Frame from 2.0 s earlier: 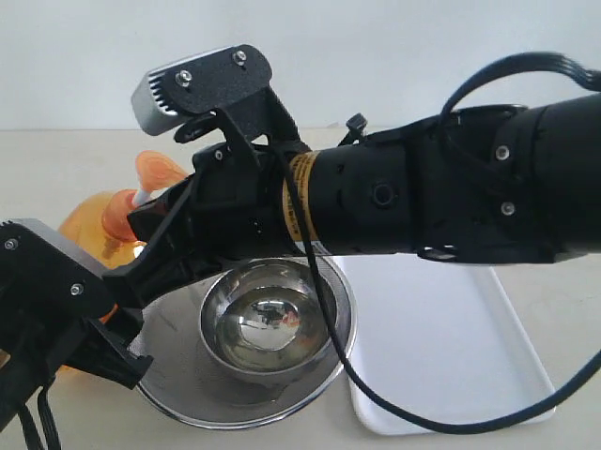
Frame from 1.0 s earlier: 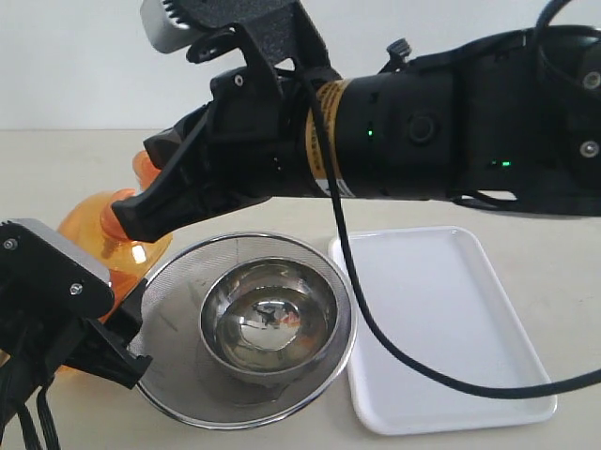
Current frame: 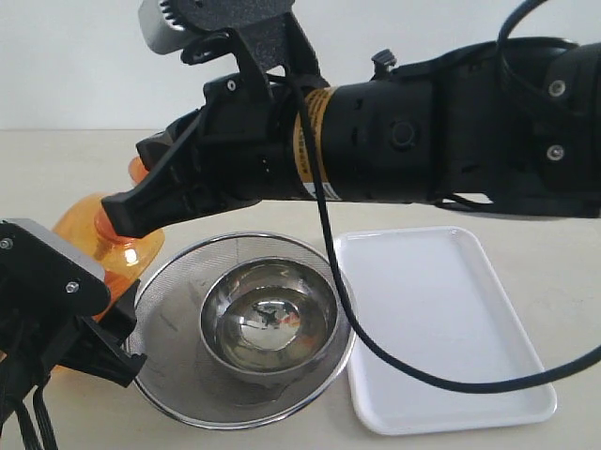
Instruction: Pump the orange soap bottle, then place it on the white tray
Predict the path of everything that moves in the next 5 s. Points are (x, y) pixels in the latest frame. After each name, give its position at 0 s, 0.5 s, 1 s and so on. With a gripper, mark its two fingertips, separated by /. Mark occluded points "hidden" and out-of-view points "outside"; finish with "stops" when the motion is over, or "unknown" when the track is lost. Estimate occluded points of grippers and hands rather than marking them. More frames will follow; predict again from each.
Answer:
orange soap pump bottle: (98, 271) (95, 271) (94, 273) (94, 275) (90, 276) (93, 275) (108, 267) (102, 270) (95, 273) (98, 273) (110, 263)
robot's left gripper: (64, 240)/(130, 282) (61, 240)/(127, 281) (60, 239)/(126, 281) (59, 240)/(125, 282) (53, 240)/(120, 282) (47, 239)/(114, 281) (78, 229)/(143, 273) (67, 232)/(132, 274) (58, 234)/(124, 276) (67, 233)/(132, 276) (80, 227)/(145, 269)
robot's right gripper: (139, 166)/(139, 166) (127, 179)/(127, 179) (130, 185)/(130, 185) (133, 201)/(133, 201) (124, 221)/(124, 221) (128, 215)/(128, 215) (174, 150)/(174, 150) (143, 195)/(143, 195) (131, 208)/(131, 208) (150, 185)/(150, 185) (236, 38)/(236, 38)

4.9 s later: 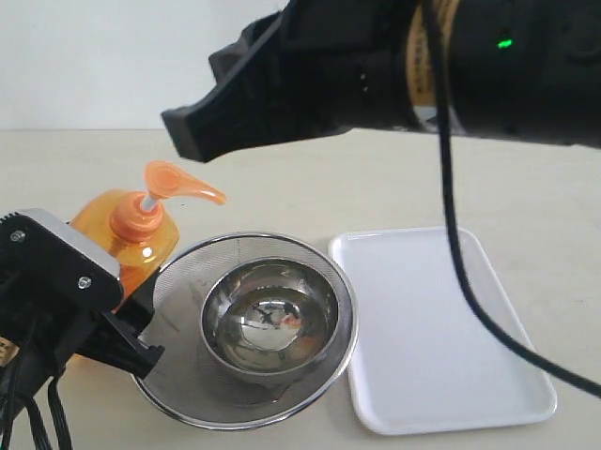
orange soap pump bottle: (113, 265) (99, 256) (87, 255) (75, 256) (62, 260) stops
robot's left gripper: (83, 227)/(147, 271) (66, 226)/(138, 260) (47, 229)/(125, 242) (36, 234)/(112, 236) (24, 237)/(97, 236) stops
robot's right gripper: (214, 59)/(214, 59) (363, 93)/(363, 93) (438, 87)/(438, 87) (438, 87)/(438, 87) (430, 92)/(430, 92) (422, 97)/(422, 97) (422, 97)/(422, 97) (422, 97)/(422, 97) (432, 79)/(432, 79) (536, 89)/(536, 89) outside

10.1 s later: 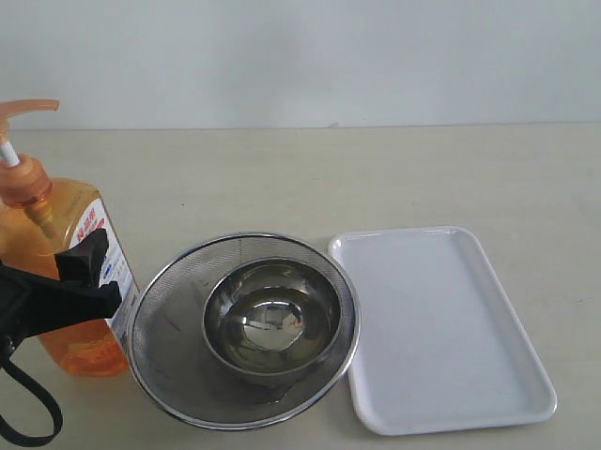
orange soap pump bottle: (63, 260) (52, 244) (42, 228) (69, 137) (169, 70) (344, 89) (452, 178) (450, 204) (450, 217) (450, 221) (452, 229)
robot's left gripper: (23, 238)/(96, 239) (21, 238)/(95, 240) outside/(65, 207) (7, 95)/(88, 100) outside (317, 14)/(397, 23) (428, 132)/(502, 146) (429, 161)/(497, 184) (429, 176)/(496, 200) (427, 174)/(502, 198) (434, 168)/(516, 195)

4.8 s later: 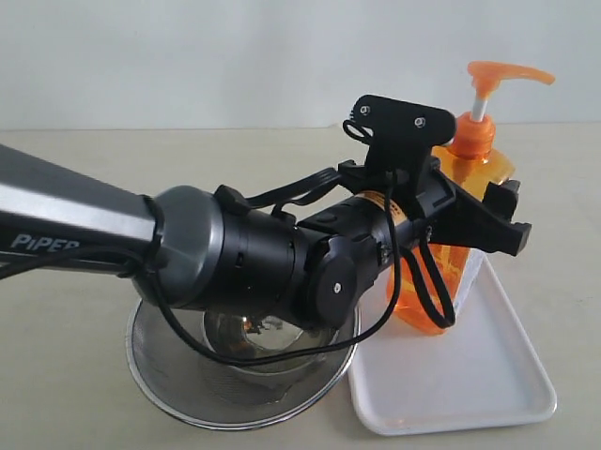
robot's left gripper: (431, 166)/(512, 192) (440, 173)/(525, 201) (396, 187)/(476, 221) (322, 243)/(388, 297) (258, 336)/(312, 413) (253, 380)/(290, 426) (305, 357)/(308, 363) (118, 243)/(122, 247) (106, 234)/(111, 238) (122, 171)/(126, 174) (271, 172)/(275, 176)
robot's right gripper: outside outside outside outside outside outside outside outside outside outside (574, 197)/(574, 197)

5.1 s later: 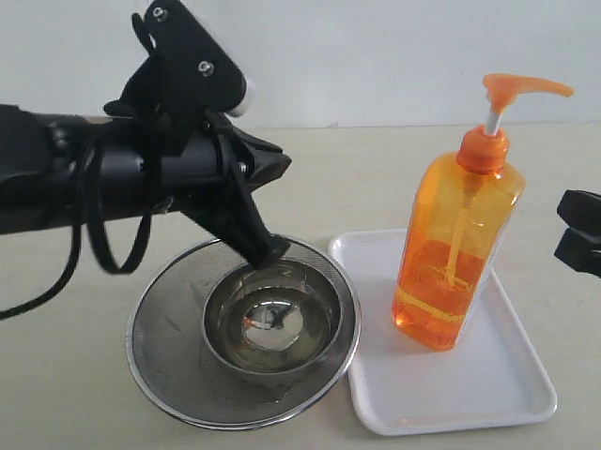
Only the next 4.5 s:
robot's left gripper: (278, 157)/(282, 161) (280, 105)/(283, 107) (336, 150)/(337, 152) (366, 192)/(367, 194) (397, 205)/(398, 208) (400, 216)/(402, 219) (407, 216)/(409, 219) (419, 226)/(421, 229) (417, 225)/(419, 228) (413, 224)/(415, 227)
robot's right gripper: (570, 200)/(570, 200) (568, 203)/(568, 203) (562, 207)/(562, 207) (526, 213)/(526, 213) (522, 198)/(522, 198) (519, 187)/(519, 187) (495, 182)/(495, 182) (491, 181)/(491, 181) (496, 179)/(496, 179) (498, 178)/(498, 178)

